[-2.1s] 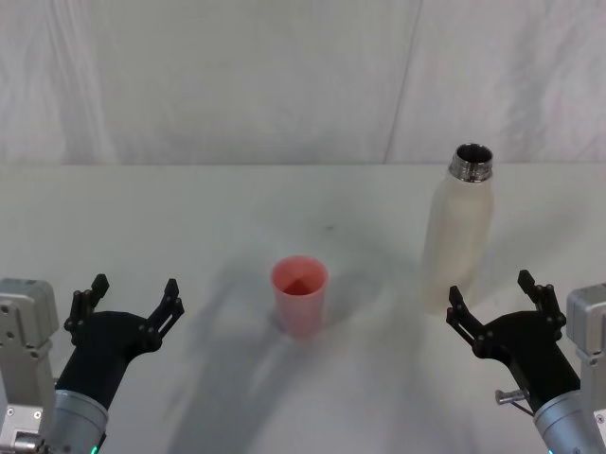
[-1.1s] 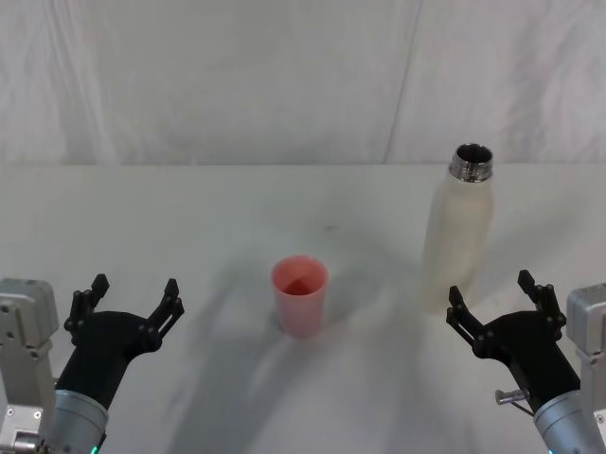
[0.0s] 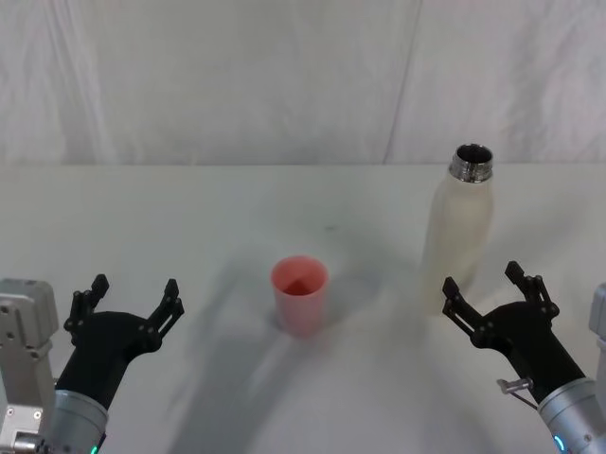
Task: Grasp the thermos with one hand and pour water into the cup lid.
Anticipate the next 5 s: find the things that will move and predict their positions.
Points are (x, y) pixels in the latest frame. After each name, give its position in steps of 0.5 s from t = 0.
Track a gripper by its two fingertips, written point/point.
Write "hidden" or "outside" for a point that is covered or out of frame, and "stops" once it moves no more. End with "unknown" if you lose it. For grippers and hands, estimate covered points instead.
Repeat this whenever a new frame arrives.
cream thermos bottle: (457, 234) (457, 234) (457, 234) (457, 234) (455, 232) (453, 231) (452, 230) (452, 230) (453, 219) (444, 206) (426, 205)
robot's right gripper: (448, 279)/(508, 267) (443, 269)/(499, 256) (437, 258)/(492, 244) (434, 245)/(487, 231) (425, 242)/(477, 228) (415, 241)/(467, 225) (414, 240)/(465, 224) (416, 239)/(464, 224) (418, 228)/(467, 211) (412, 219)/(461, 192) (396, 227)/(441, 187)

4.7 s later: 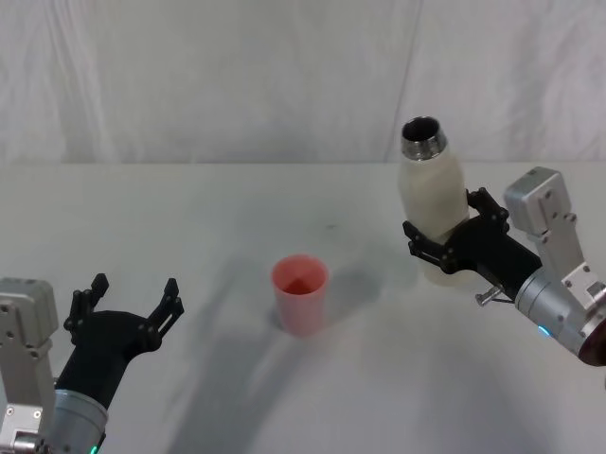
cream thermos bottle: (437, 203) (419, 206) (403, 209) (396, 217) (392, 227) (387, 231) (388, 226) (389, 222) (394, 220) stops
robot's right gripper: (405, 223)/(452, 191) (391, 230)/(432, 186) (381, 234)/(414, 183) (381, 239)/(406, 187) (380, 252)/(398, 200) (376, 253)/(388, 202) (377, 247)/(388, 196) (379, 241)/(388, 191) (385, 240)/(394, 191) stops

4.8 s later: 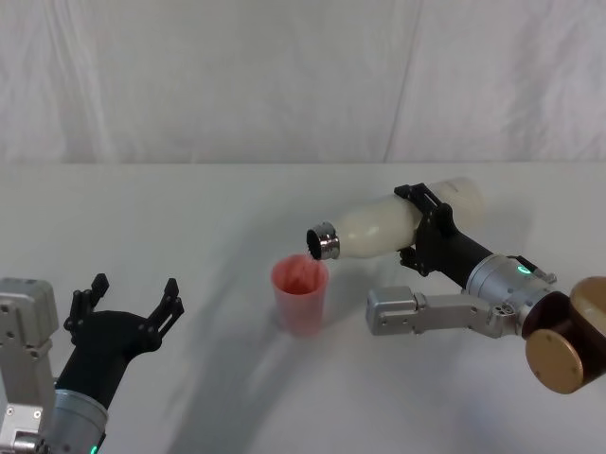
cream thermos bottle: (398, 219) (396, 217) (394, 215) (394, 214) (393, 213) (393, 212) (391, 212) (386, 210) (411, 181) (447, 163) (470, 163)
robot's right gripper: (389, 240)/(396, 192) (388, 238)/(395, 189) (385, 235)/(392, 186) (384, 235)/(391, 186) (384, 234)/(390, 185) (384, 234)/(390, 184) (384, 233)/(391, 183) (373, 233)/(392, 181) (385, 203)/(426, 156) (416, 183)/(468, 149) (433, 181)/(487, 154)

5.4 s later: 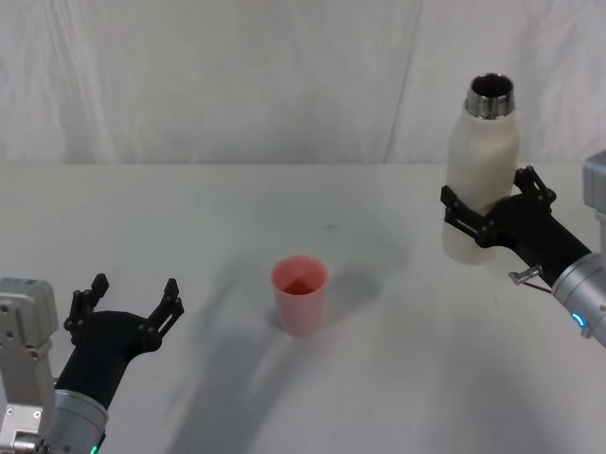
cream thermos bottle: (481, 171) (486, 193) (482, 205) (479, 218) (477, 229) (479, 232) (477, 230) (475, 228) (474, 226) stops
robot's right gripper: (445, 189)/(498, 165) (451, 208)/(501, 189) (445, 227)/(492, 210) (442, 236)/(489, 218) (444, 241)/(491, 222) (446, 243)/(493, 225) (443, 240)/(489, 223) (442, 238)/(488, 221) stops

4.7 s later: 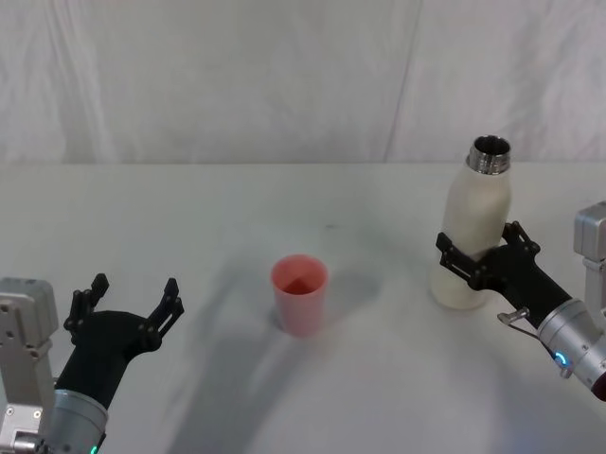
robot's right gripper: (440, 235)/(486, 218) (441, 236)/(488, 219) (440, 237)/(486, 220) (440, 237)/(488, 219) (439, 237)/(488, 219) (442, 240)/(491, 223) (448, 239)/(497, 223) (451, 241)/(500, 225) (449, 243)/(498, 227) (448, 246)/(497, 230) (450, 249)/(500, 233)

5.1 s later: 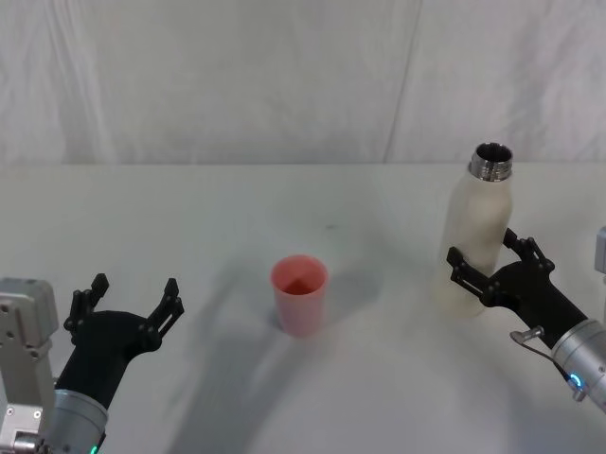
robot's right gripper: (450, 250)/(500, 234) (457, 251)/(508, 235) (463, 254)/(514, 238) (469, 268)/(521, 253) (471, 282)/(525, 267) (465, 286)/(519, 270) stops

